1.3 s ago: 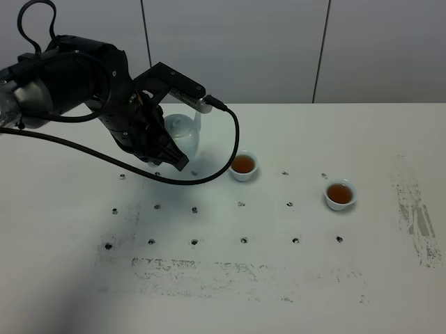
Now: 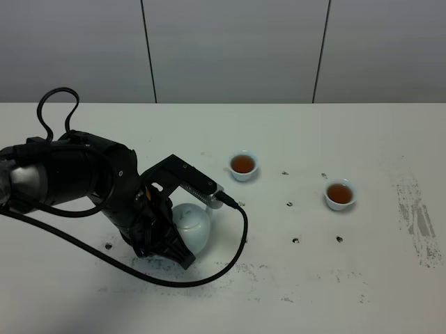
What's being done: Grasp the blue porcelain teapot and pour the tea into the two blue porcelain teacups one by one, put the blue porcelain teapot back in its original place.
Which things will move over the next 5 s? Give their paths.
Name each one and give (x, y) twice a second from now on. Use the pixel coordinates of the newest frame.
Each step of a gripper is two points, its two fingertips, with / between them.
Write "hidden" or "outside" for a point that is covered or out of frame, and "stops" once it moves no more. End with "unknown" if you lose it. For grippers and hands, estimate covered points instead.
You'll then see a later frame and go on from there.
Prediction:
black robot gripper: (171, 253)/(162, 248) (173, 250)/(164, 244) (174, 252)/(164, 246) (176, 255)/(158, 245) (178, 258)/(152, 244) outside outside outside outside outside outside

